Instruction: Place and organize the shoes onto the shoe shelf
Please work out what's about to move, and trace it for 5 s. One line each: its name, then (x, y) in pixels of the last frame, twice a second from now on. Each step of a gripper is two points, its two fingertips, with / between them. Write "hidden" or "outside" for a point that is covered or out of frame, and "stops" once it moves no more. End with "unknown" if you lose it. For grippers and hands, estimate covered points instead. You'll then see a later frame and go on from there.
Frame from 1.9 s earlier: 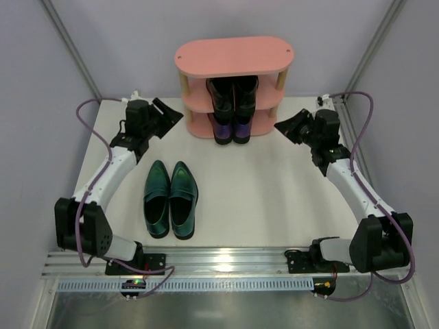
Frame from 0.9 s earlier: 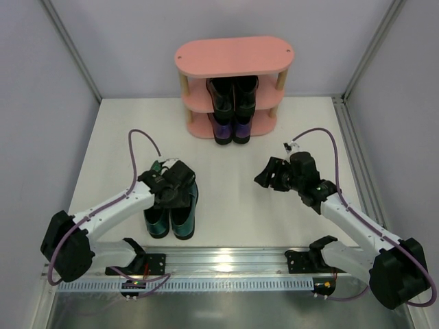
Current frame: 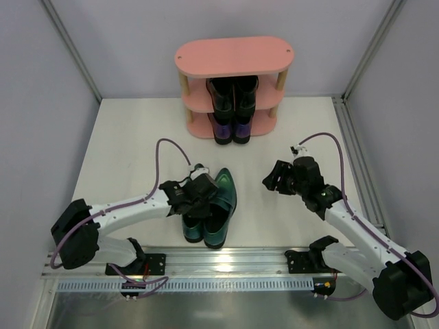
green loafer: (195, 204) (210, 200) stops
green loafer: (220, 208) (236, 198) (239, 196) (239, 196) (239, 196) (240, 196) (240, 196) (240, 196) (240, 196) (241, 190) (233, 192)
robot's left gripper: (206, 213)/(207, 213) (228, 204)/(229, 204) (222, 194)/(237, 189) (184, 201)/(200, 194) (172, 206)/(186, 198) (167, 207)/(181, 198) (165, 208)/(180, 199) (166, 207)/(180, 199) (173, 208)/(179, 205) (173, 201)/(174, 201) (185, 196)/(185, 195)
robot's right gripper: (264, 181)/(276, 183) (271, 182)/(283, 185) (268, 185)/(279, 188) (247, 191)/(257, 187) (236, 201)/(247, 196) (241, 214)/(250, 208) (242, 214)/(252, 207) (239, 223)/(243, 219) (239, 218)/(239, 218) (241, 211)/(241, 211) (232, 214)/(232, 214)

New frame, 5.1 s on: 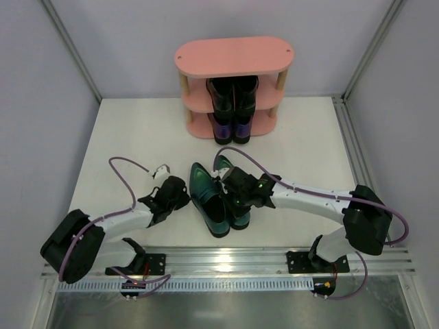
green loafer: (209, 200) (213, 199) (213, 199) (214, 200) (215, 201) (216, 202) (216, 202) (217, 202) (221, 191) (218, 99) (211, 56)
green loafer: (232, 193) (239, 201) (240, 201) (240, 201) (241, 201) (242, 202) (241, 202) (242, 201) (247, 186) (253, 90) (243, 49)
robot's left gripper: (188, 195)/(188, 195) (199, 187)/(199, 187) (200, 182)/(200, 182) (197, 197)/(197, 197) (203, 204)/(203, 203) (202, 205)/(202, 204) (196, 206)/(197, 205) (195, 205)/(195, 205) (195, 205)/(195, 204) (193, 203)/(193, 203) (193, 199)/(193, 199)
robot's right gripper: (231, 215)/(231, 215) (227, 222)/(227, 221) (220, 208)/(237, 197) (255, 205)/(272, 205) (249, 208)/(261, 212) (249, 205)/(260, 210) (226, 201)/(242, 198) (226, 210)/(235, 207) (240, 205)/(241, 205) (242, 116)/(244, 115) (228, 63)/(230, 62)

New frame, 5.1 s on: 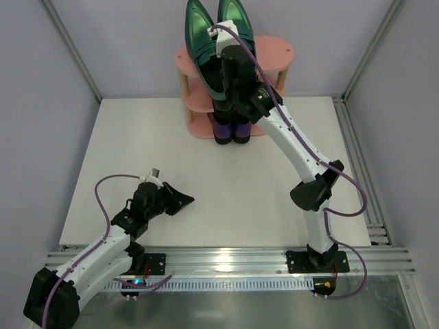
green loafer: (209, 49) (218, 38) (227, 32) (226, 36) (225, 45) (226, 47) (226, 47) (225, 47) (222, 47) stops
green loafer: (238, 43) (251, 34) (261, 30) (260, 36) (258, 45) (259, 46) (259, 46) (257, 46) (252, 45) (248, 45) (248, 45)
robot's left gripper: (193, 198)/(193, 198) (192, 199)/(192, 199) (189, 198)/(189, 198) (188, 198)/(188, 198) (187, 197)/(187, 197) (175, 135)/(185, 125) (173, 71)/(174, 71) (179, 49)/(179, 48) (205, 53)/(205, 53) (208, 58)/(208, 57) (206, 54)/(206, 54)
robot's right gripper: (227, 58)/(229, 58) (238, 45)/(239, 45) (247, 42)/(248, 42) (239, 37)/(248, 37) (241, 13)/(259, 14) (334, 1)/(335, 1) (292, 46)/(293, 46) (279, 56)/(279, 56) (264, 53)/(264, 53) (259, 54)/(259, 54) (264, 56)/(265, 56)

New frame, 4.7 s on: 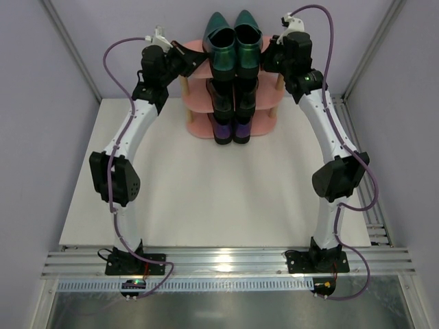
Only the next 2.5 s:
robot's left gripper: (208, 55)/(208, 55) (177, 55)/(184, 44) (148, 94)/(158, 79) (146, 163)/(158, 155) (154, 189)/(168, 183) (160, 186)/(172, 180)
robot's right gripper: (260, 57)/(260, 57) (287, 63)/(287, 64) (300, 85)/(317, 88) (273, 155)/(297, 149) (282, 178)/(303, 165) (279, 177)/(299, 164)

